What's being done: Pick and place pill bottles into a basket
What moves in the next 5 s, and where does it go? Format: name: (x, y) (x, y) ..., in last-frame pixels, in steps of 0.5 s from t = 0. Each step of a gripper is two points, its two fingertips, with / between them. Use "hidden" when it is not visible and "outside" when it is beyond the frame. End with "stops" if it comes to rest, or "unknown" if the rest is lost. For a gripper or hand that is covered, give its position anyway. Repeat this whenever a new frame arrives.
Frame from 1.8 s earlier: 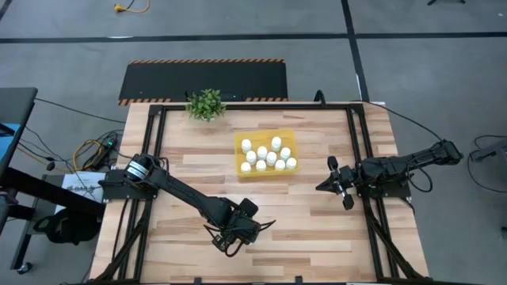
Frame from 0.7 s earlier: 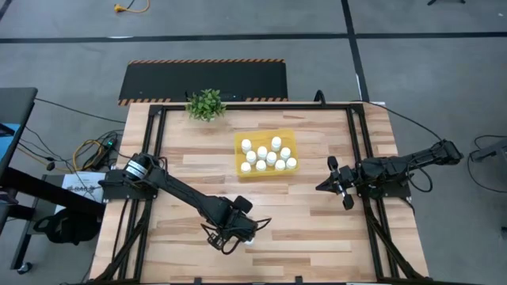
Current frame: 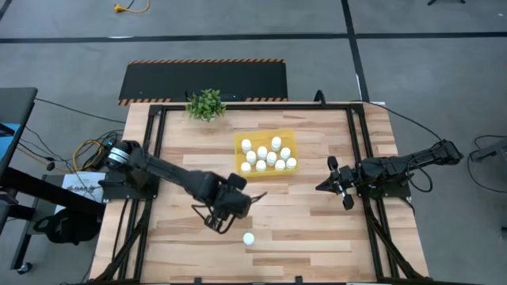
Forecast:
robot's left gripper: (236, 202)/(232, 210) (252, 154)/(249, 163) (257, 130)/(256, 138) (256, 126)/(255, 134) (257, 129)/(256, 136) (255, 135)/(254, 142) (255, 139)/(253, 146) (256, 140)/(254, 147) (256, 139)/(254, 148) (257, 135)/(255, 145) (253, 140)/(250, 150)

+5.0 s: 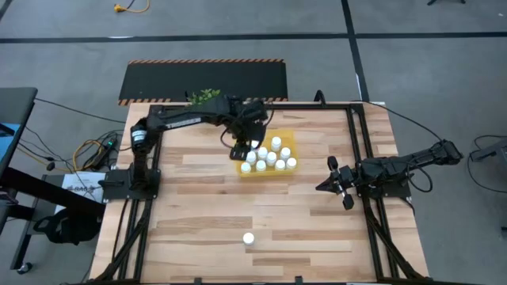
robot's left gripper: (253, 140)/(250, 150) (248, 187)/(243, 199) (252, 214)/(245, 228) (254, 221)/(247, 236) (256, 230)/(248, 244) (254, 232)/(246, 246) (254, 232)/(246, 246) (253, 232)/(246, 246) (251, 235)/(246, 244) stops

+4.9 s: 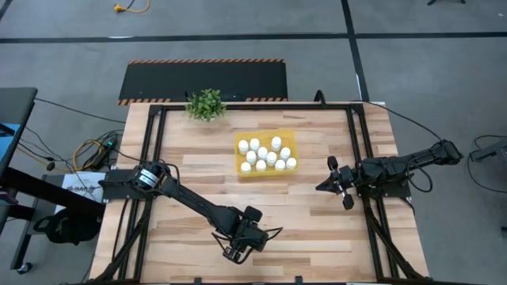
robot's left gripper: (252, 233)/(247, 242) (258, 222)/(253, 231) (272, 181)/(269, 191) (272, 136)/(271, 146) (267, 128)/(266, 136) (266, 130)/(265, 138) (264, 132)/(264, 140) (266, 133)/(265, 141) (266, 136)/(265, 144) stops

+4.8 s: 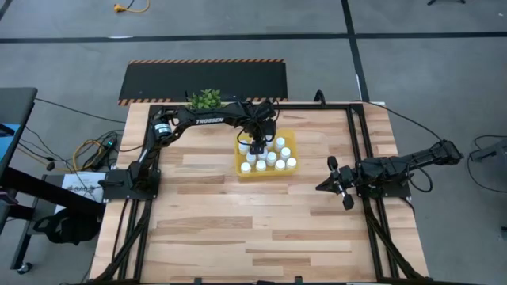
robot's left gripper: (267, 135)/(266, 145) (269, 133)/(268, 144) (267, 119)/(267, 131) (245, 127)/(246, 141) (217, 157)/(214, 171) (208, 163)/(206, 175) (208, 165)/(207, 178) (201, 169)/(200, 182) (197, 179)/(193, 192) (195, 187)/(190, 200) (195, 187)/(190, 200)

